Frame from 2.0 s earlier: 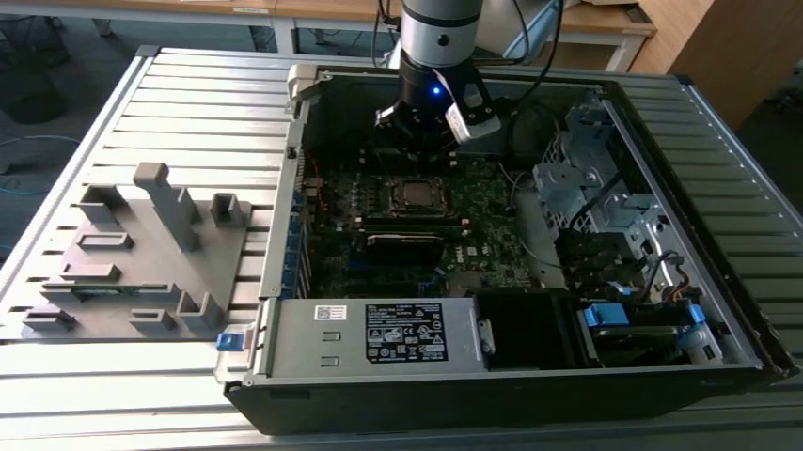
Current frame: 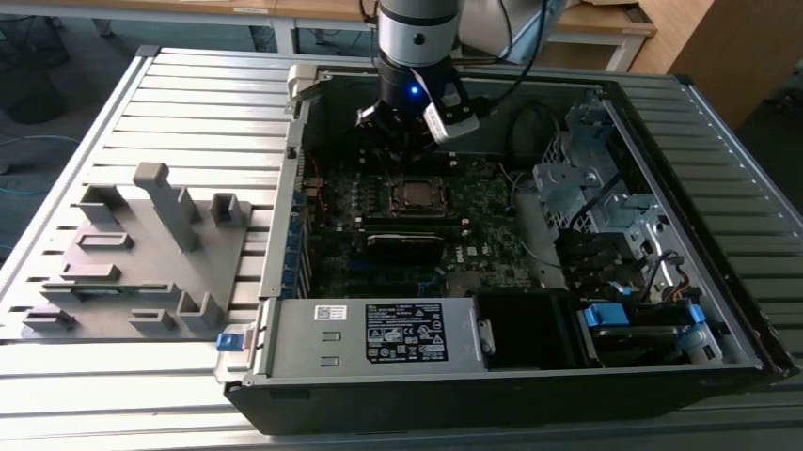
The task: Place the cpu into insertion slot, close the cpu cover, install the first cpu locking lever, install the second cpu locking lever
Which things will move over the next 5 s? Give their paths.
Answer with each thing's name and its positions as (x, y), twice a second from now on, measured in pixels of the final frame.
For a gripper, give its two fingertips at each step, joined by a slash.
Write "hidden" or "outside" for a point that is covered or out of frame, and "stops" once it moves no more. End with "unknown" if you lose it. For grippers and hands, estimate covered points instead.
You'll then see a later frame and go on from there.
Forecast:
gripper: (409, 172)/(408, 172) (401, 172)/(400, 172) (393, 172)/(393, 172) (389, 172)/(389, 172) (389, 172)/(389, 172) (385, 173)/(385, 173) (385, 172)/(385, 172) (385, 169)/(384, 169) (382, 169)/(382, 169) (376, 169)/(376, 169) (373, 168)/(373, 168)

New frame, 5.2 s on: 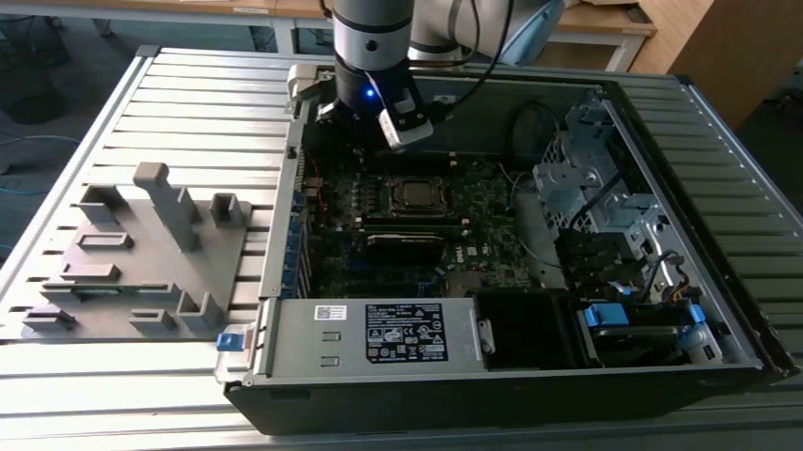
gripper: (372, 166)/(371, 166) (370, 164)/(370, 164) (370, 161)/(370, 161) (370, 161)/(370, 161) (370, 159)/(369, 159) (369, 159)/(369, 159) (367, 159)/(367, 159) (367, 157)/(367, 157) (366, 153)/(366, 153) stops

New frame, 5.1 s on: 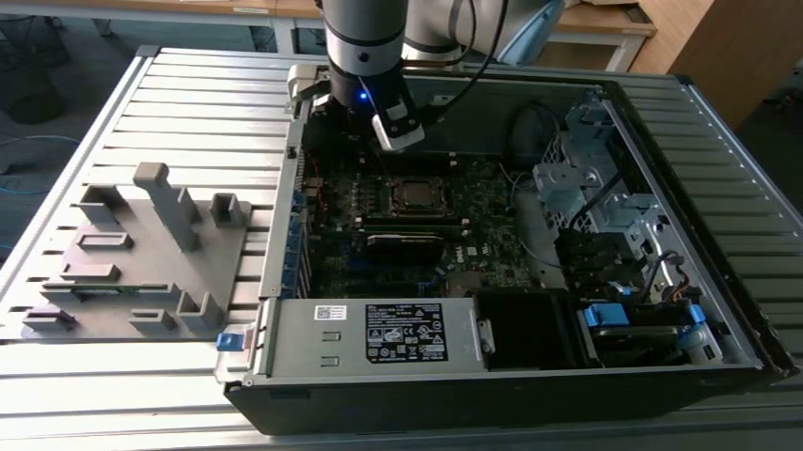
metal CPU locking lever: (383, 164) (384, 163) (387, 161) (398, 160) (410, 167) stops
gripper: (366, 149)/(366, 149) (370, 149)/(370, 149) (380, 149)/(380, 149) (391, 149)/(391, 149) (400, 150)/(400, 150) (400, 150)/(400, 150) (402, 150)/(402, 150) (407, 150)/(407, 150) stops

